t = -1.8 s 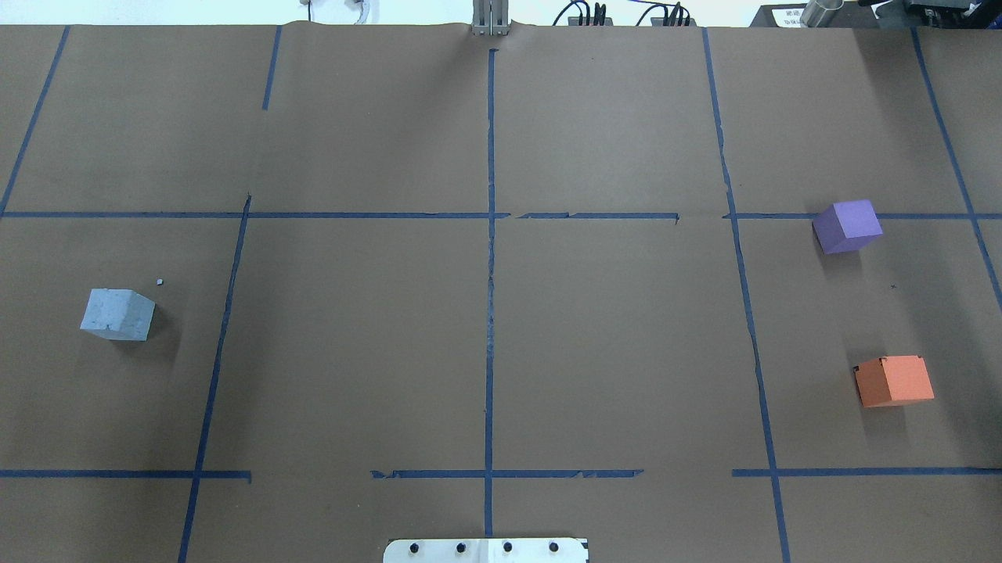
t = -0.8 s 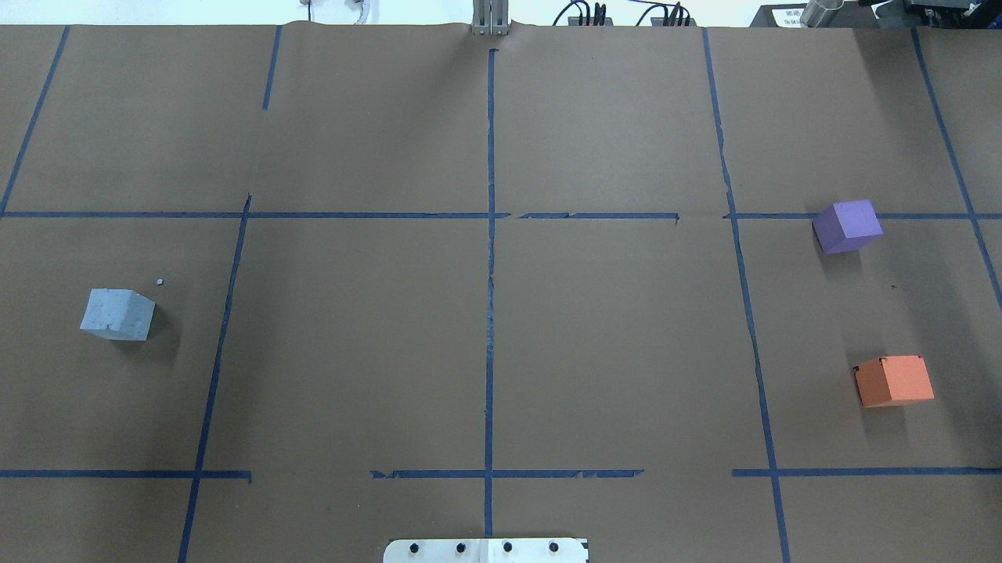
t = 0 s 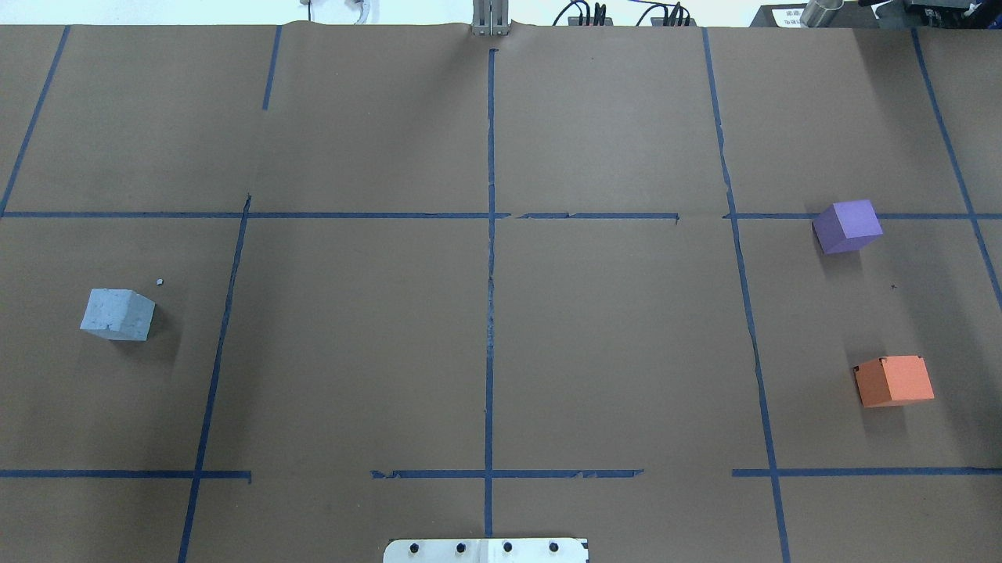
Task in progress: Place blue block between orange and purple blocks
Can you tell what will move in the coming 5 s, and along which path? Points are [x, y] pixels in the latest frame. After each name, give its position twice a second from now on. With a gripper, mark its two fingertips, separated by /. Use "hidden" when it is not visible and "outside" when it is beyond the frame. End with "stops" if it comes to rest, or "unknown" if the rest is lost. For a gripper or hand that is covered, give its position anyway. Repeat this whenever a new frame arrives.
light blue block: [117, 314] [117, 314] [117, 314] [117, 314] [117, 314] [126, 311] [188, 306] [327, 304] [466, 302] [490, 304] [497, 305]
robot's left gripper: outside outside outside [57, 299]/[115, 307] [78, 307]/[135, 315] [95, 308]/[146, 314] [184, 281]/[215, 282] [387, 274]/[420, 275] [470, 295]/[503, 298] [472, 300]/[504, 302] [476, 297]/[521, 300]

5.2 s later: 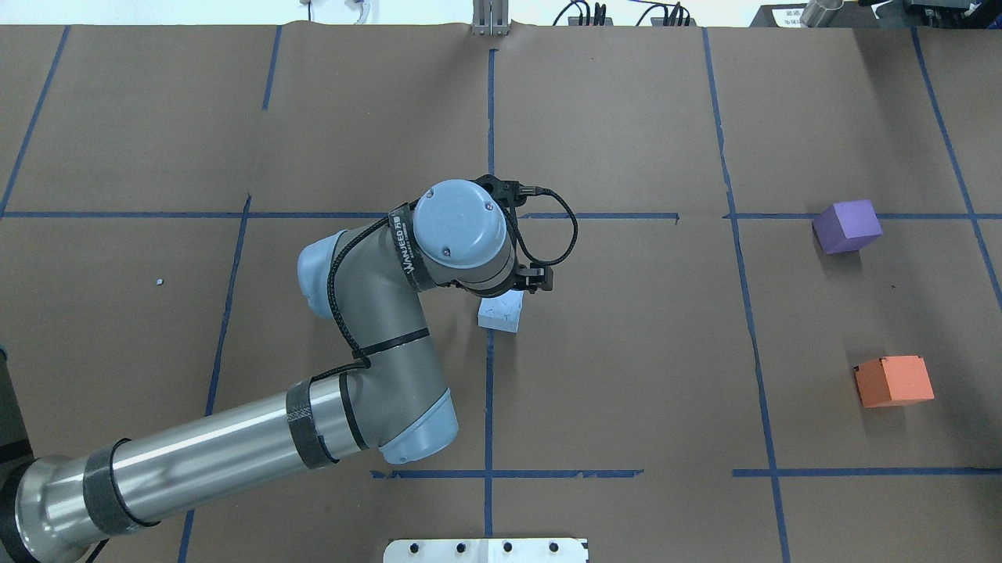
light blue block: [501, 305] [501, 305] [501, 305] [501, 305] [501, 305] [501, 305] [501, 305] [508, 301] [544, 290] [643, 277] [786, 265]
robot's left gripper: [469, 287]/[528, 289] [422, 266]/[485, 267] [262, 251]/[326, 257] [59, 214]/[119, 233] [13, 216]/[72, 238] stops
robot's right gripper: outside [917, 238]/[971, 240] [739, 229]/[796, 244] [537, 267]/[596, 288] [463, 281]/[520, 302] [467, 292]/[523, 311] [473, 308]/[529, 323] [477, 315]/[530, 328] [493, 307]/[528, 316] [619, 291]/[655, 297] [767, 285]/[805, 284]

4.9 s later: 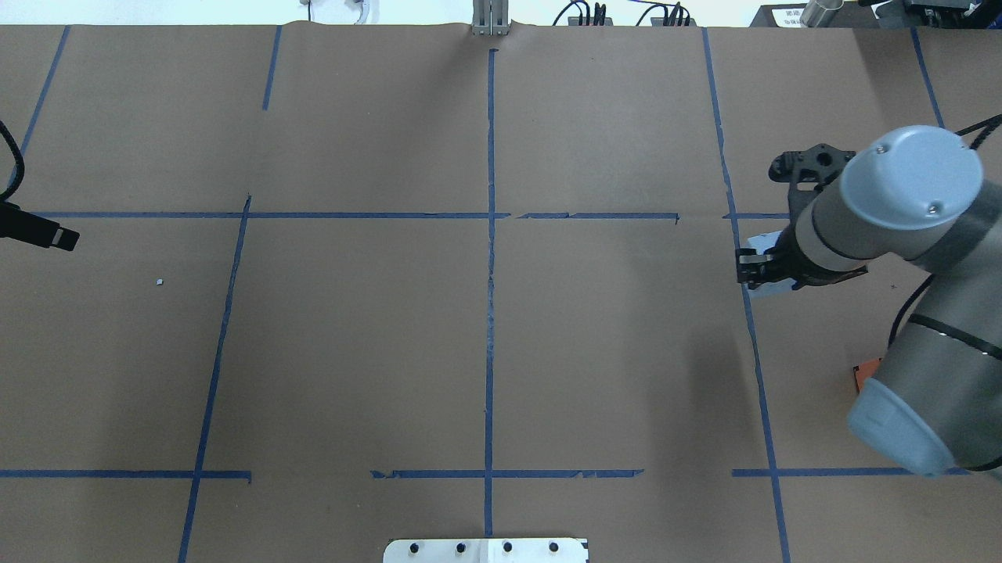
light blue block: [770, 264] [862, 272] [880, 291] [873, 289] [867, 286] [862, 284] stops
robot's left gripper: [8, 220]/[68, 241] [9, 220]/[68, 240] [9, 219]/[69, 240] [8, 219]/[68, 240] [8, 218]/[67, 240] [8, 218]/[67, 239] [8, 218]/[67, 239] [8, 218]/[67, 239] [7, 218]/[67, 239] [5, 219]/[65, 240] outside/[15, 248]
robot's right gripper: [746, 285]/[784, 285] [849, 294]/[885, 292] [860, 311]/[894, 310] [856, 312]/[890, 313] [845, 303]/[878, 307] [840, 299]/[873, 304] [837, 299]/[869, 304] [835, 302]/[868, 306] [829, 298]/[885, 306] [844, 294]/[905, 302] [909, 262]/[974, 272]

